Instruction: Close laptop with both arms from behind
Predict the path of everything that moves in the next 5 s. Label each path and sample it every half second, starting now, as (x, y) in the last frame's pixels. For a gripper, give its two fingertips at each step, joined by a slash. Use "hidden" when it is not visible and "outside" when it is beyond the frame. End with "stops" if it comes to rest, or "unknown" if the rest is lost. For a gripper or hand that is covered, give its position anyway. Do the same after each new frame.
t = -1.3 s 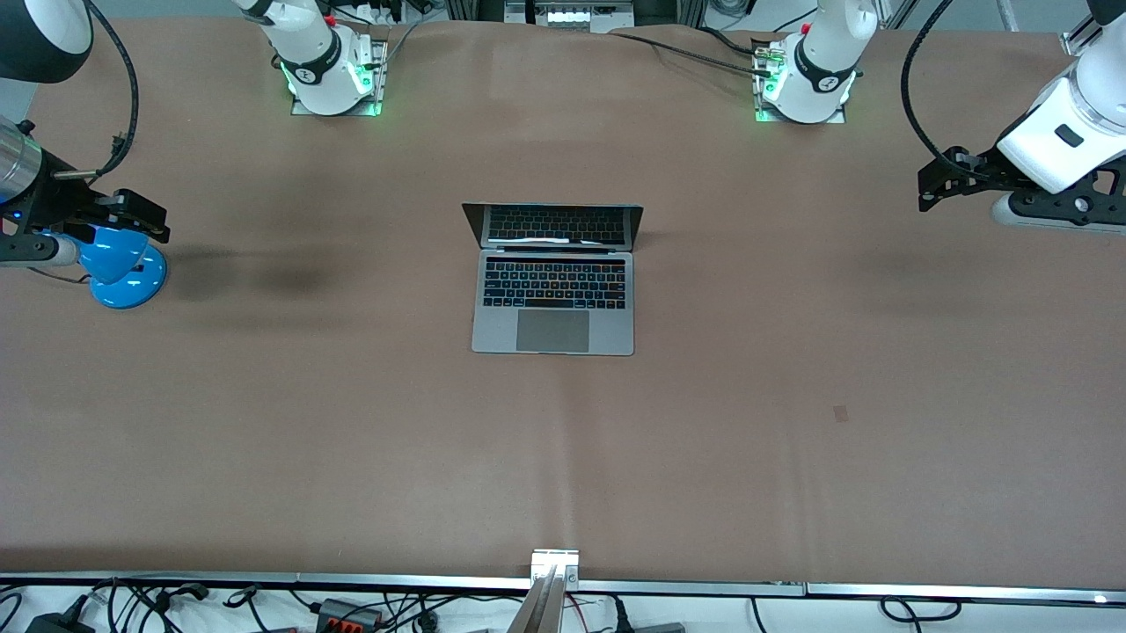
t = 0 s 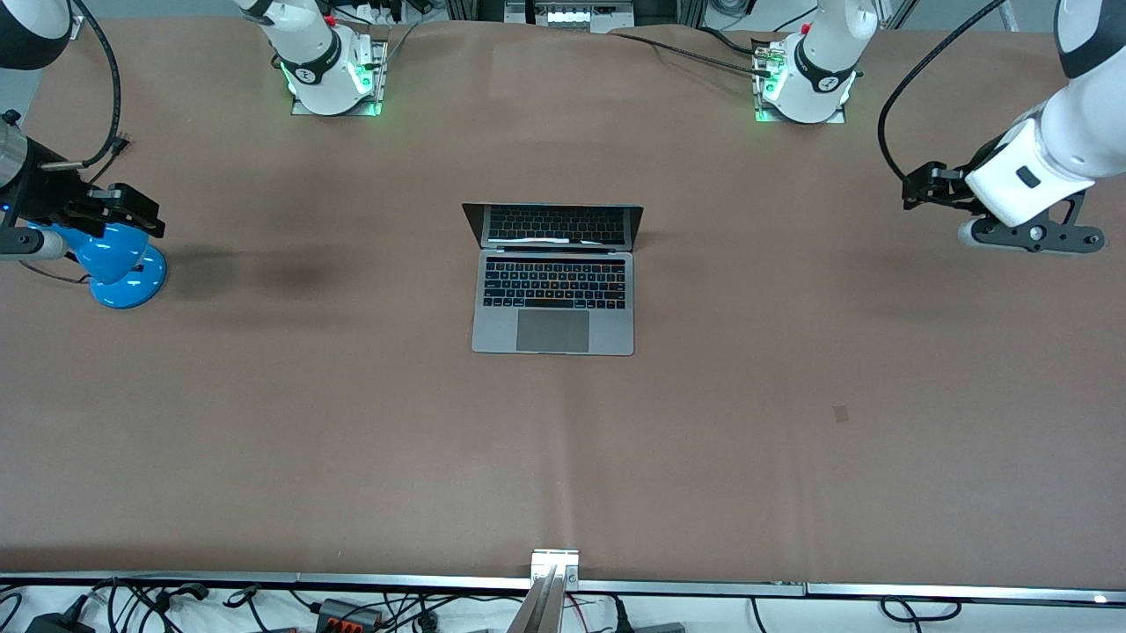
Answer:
silver laptop: (552, 280) (552, 280) (552, 280) (552, 280) (552, 280) (552, 280) (552, 280) (552, 284) (552, 297) stops
robot's left gripper: (907, 203)/(969, 209) (898, 203)/(909, 205) (843, 196)/(844, 197) (735, 174)/(736, 174) (668, 155)/(669, 155) (632, 164)/(632, 164) (622, 184)/(623, 184) (616, 212)/(616, 212) (619, 237)/(619, 237) (620, 284)/(621, 284) (619, 318)/(620, 318)
robot's right gripper: (105, 232)/(160, 232) (156, 226)/(159, 226) (251, 239)/(251, 239) (348, 220)/(348, 221) (397, 187)/(397, 187) (456, 175)/(457, 175) (489, 193)/(490, 194) (503, 213)/(503, 213) (501, 238)/(501, 238) (498, 274)/(498, 274) (500, 295)/(500, 295)

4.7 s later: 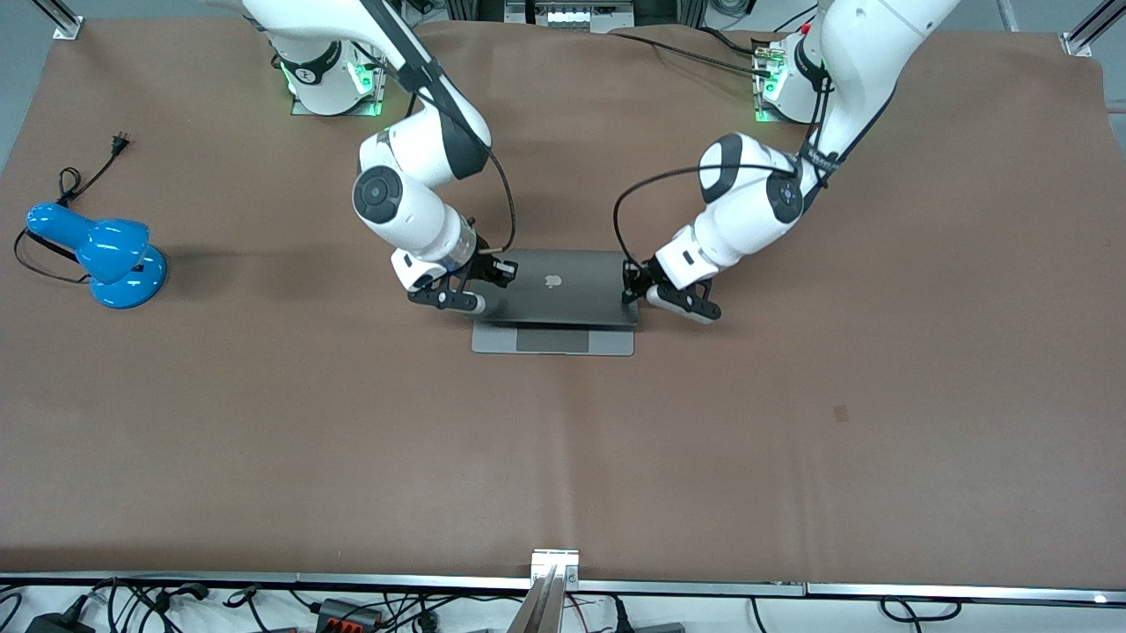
robot's left gripper: (622, 298)/(622, 299) (623, 326)/(623, 326) (621, 332)/(622, 332) (629, 335)/(630, 335) (673, 325)/(673, 325) (775, 332)/(776, 333) (846, 320)/(865, 326) (878, 246)/(948, 259) (918, 208)/(990, 215) stops
robot's right gripper: (503, 283)/(503, 283) (501, 301)/(501, 301) (506, 310)/(506, 310) (472, 325)/(472, 325) (369, 311)/(369, 311) (257, 267)/(257, 267) (185, 249)/(194, 248) (151, 253)/(205, 245) (108, 254)/(178, 246) (82, 227)/(154, 221) (79, 223)/(152, 218)

